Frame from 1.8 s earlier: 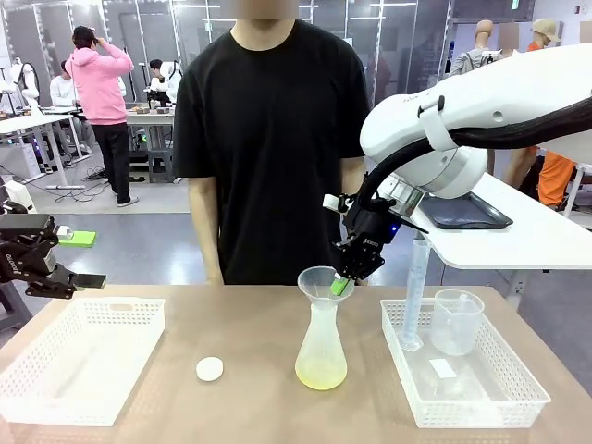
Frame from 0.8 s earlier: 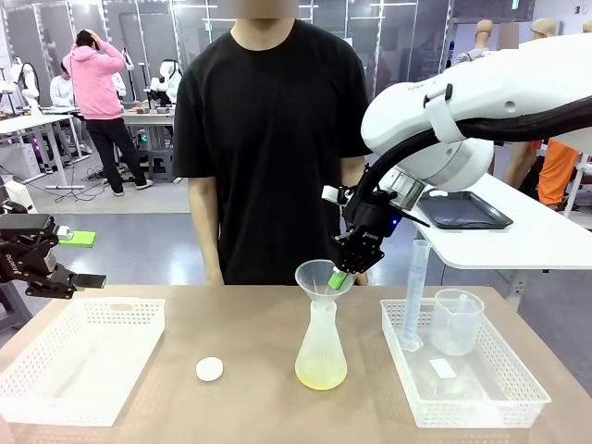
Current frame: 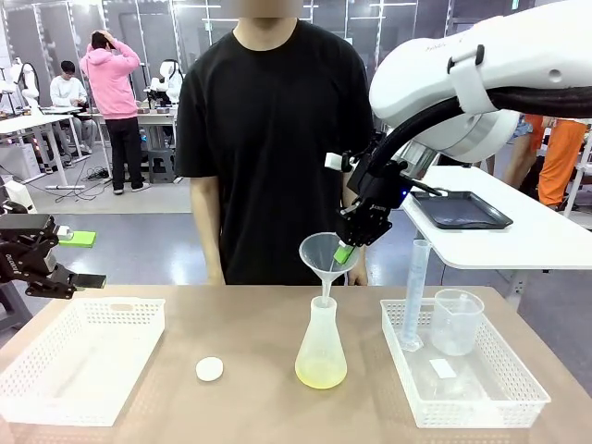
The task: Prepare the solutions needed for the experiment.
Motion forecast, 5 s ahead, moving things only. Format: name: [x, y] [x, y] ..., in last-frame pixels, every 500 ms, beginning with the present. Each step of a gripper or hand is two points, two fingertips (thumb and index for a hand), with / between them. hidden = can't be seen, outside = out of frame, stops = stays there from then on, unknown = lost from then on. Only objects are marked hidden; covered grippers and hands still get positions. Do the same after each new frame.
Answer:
translucent plastic funnel: [329, 262] [333, 247] [364, 236] [435, 228] [446, 235] [464, 247] [496, 289] [484, 335] [468, 349] [451, 381] [451, 380]
conical flask with yellow liquid: [321, 348] [321, 348] [321, 348] [321, 348] [321, 348] [315, 339] [293, 298] [289, 285] [284, 281] [292, 281] [292, 277]
white screw cap: [209, 369] [209, 369] [209, 369] [209, 369] [209, 369] [209, 369] [209, 369] [209, 369] [222, 342] [275, 231] [282, 232]
hand on the left: [225, 296]/[219, 307] [226, 296]/[220, 307] [226, 295]/[220, 306] [225, 294]/[219, 305] [224, 294]/[218, 305] [223, 293]/[217, 304] [222, 287]/[216, 297] [221, 282]/[210, 291] [231, 316]/[214, 336] [269, 219]/[276, 242] [272, 211]/[275, 234]
hand on the right: [352, 282]/[358, 290] [351, 282]/[358, 289] [335, 279]/[345, 284] [323, 290]/[343, 308] [315, 301]/[337, 318] [305, 301]/[325, 316] [287, 260]/[300, 274] [283, 243]/[289, 261] [277, 242]/[283, 256] [281, 242]/[293, 256] [279, 241]/[294, 253]
robot's right gripper: [341, 260]/[340, 259] [345, 245]/[344, 244] [379, 233]/[377, 233] [444, 228]/[442, 228] [450, 229]/[448, 228] [477, 245]/[475, 244] [513, 294]/[511, 293] [499, 333]/[497, 332] [489, 342]/[479, 338] [495, 345]/[468, 337] [499, 347]/[467, 336]

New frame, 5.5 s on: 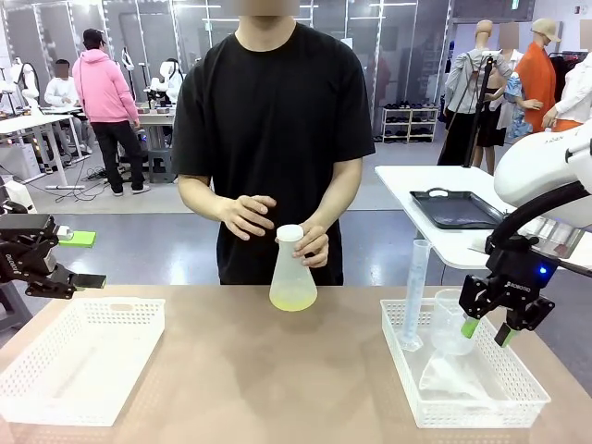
conical flask with yellow liquid: [292, 272] [291, 269] [292, 271] [279, 295] [263, 335] [260, 350] stops
white screw cap: [290, 232] [288, 230] [288, 233] [277, 254] [261, 293] [258, 310] stops
hand on the left: [275, 203]/[273, 226] [283, 219]/[278, 232] [282, 222]/[278, 236] [276, 245]/[271, 260] [266, 282]/[252, 300] [250, 284]/[238, 300] [219, 273]/[213, 282] [222, 283]/[215, 293] [263, 278]/[256, 287] [351, 277]/[348, 290] [483, 388]/[492, 415]
hand on the right: [277, 241]/[295, 249] [276, 237]/[292, 245] [277, 240]/[294, 247] [294, 247]/[304, 254] [332, 259]/[332, 266] [344, 270]/[343, 277] [336, 272]/[337, 279] [338, 263]/[340, 270] [344, 252]/[347, 257] [375, 235]/[370, 243] [403, 289]/[396, 298]
robot's left gripper: [94, 241]/[104, 279] [94, 241]/[104, 279] [94, 241]/[104, 279] [94, 241]/[104, 279] [94, 241]/[104, 279] [94, 241]/[104, 279] [94, 241]/[104, 279] [94, 241]/[104, 279] [94, 241]/[104, 279] [98, 241]/[108, 276] [135, 254]/[144, 255]
robot's right gripper: [499, 347]/[467, 336] [500, 347]/[467, 337] [499, 348]/[466, 337] [464, 322]/[436, 298] [446, 263]/[435, 219] [451, 236]/[449, 189] stops

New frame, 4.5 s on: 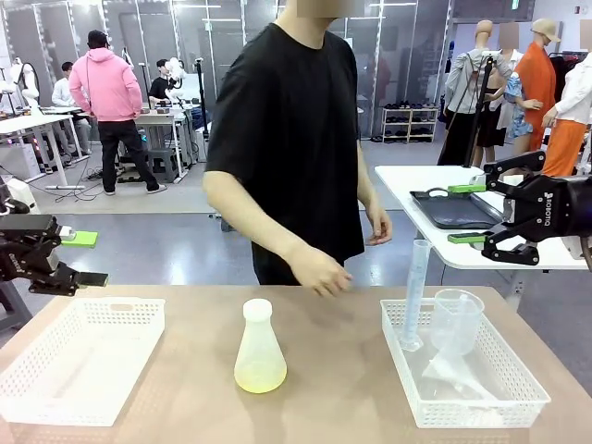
translucent plastic funnel: [454, 374] [454, 374] [453, 343] [450, 260] [451, 210] [456, 208] [462, 206] stops
white perforated basket: [460, 364] [460, 364] [459, 335] [452, 253] [451, 203] [456, 202] [461, 202] stops
tall graduated cylinder: [414, 296] [414, 296] [416, 273] [425, 213] [426, 177] [432, 177] [438, 177] stops
clear plastic beaker: [456, 322] [456, 322] [457, 299] [454, 233] [452, 191] [457, 191] stops
hand on the left: [351, 277]/[348, 290] [483, 388]/[492, 415] [480, 353]/[488, 368] [467, 260]/[463, 271] [468, 210]/[464, 219] [471, 207]/[467, 218] [475, 204]/[471, 216] stops
hand on the right: [375, 235]/[370, 243] [403, 289]/[396, 298] [428, 277]/[411, 285] [433, 215]/[422, 226] [435, 177]/[427, 186] [437, 179]/[429, 187] [438, 181]/[431, 189] [438, 181]/[431, 189] [438, 181]/[431, 189] [441, 182]/[433, 189] [443, 183]/[434, 190]
robot's left gripper: [98, 241]/[108, 276] [135, 254]/[144, 255] [140, 261]/[147, 255] [148, 282]/[158, 264] [162, 341]/[179, 300] [162, 341]/[179, 300] [175, 340]/[188, 303] [192, 347]/[205, 315] [211, 345]/[224, 315] [234, 342]/[246, 313] [250, 343]/[261, 315]

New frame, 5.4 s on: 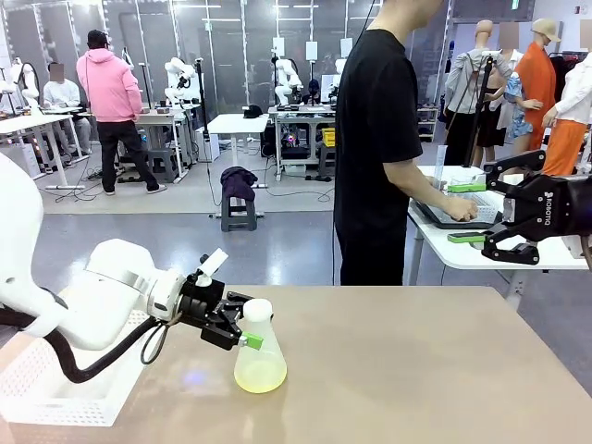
conical flask with yellow liquid: [260, 350] [260, 350] [260, 350] [257, 355] [251, 356] [186, 330] [120, 305] [67, 289] [59, 313] [68, 328] [80, 341]
white screw cap: [257, 310] [257, 310] [258, 310] [257, 314] [258, 312] [184, 284] [110, 256] [49, 239] [38, 267] [48, 283] [64, 299]
robot's left gripper: [263, 344]/[274, 317] [270, 343]/[282, 318] [276, 346]/[287, 325] [282, 343]/[289, 331] [282, 336]/[286, 329] [242, 326]/[247, 319] [160, 273]/[166, 266] [72, 252]/[78, 246] [69, 281]/[75, 274] [81, 298]/[86, 291] [95, 314]/[100, 307]

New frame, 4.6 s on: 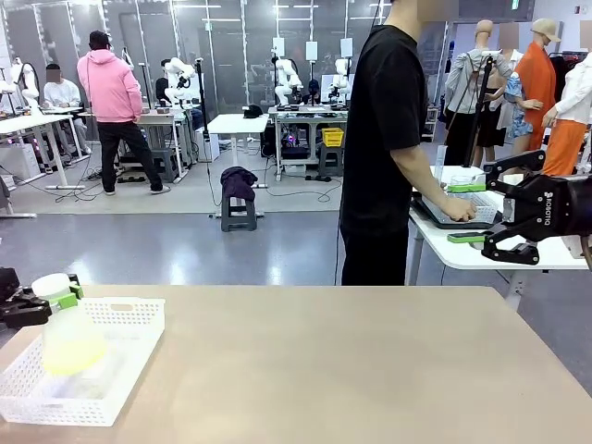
conical flask with yellow liquid: [70, 330] [82, 343] [91, 351] stops
white screw cap: [51, 286] [67, 301] [78, 309] stops
robot's left gripper: [84, 301]/[89, 294] [98, 318]/[103, 310] [107, 327]/[112, 319] [99, 334]/[111, 316] [86, 343]/[105, 315] [87, 344]/[107, 315] [82, 343]/[102, 315] [33, 345]/[59, 318] outside/[11, 311] [4, 269]/[41, 305] [24, 253]/[55, 298]

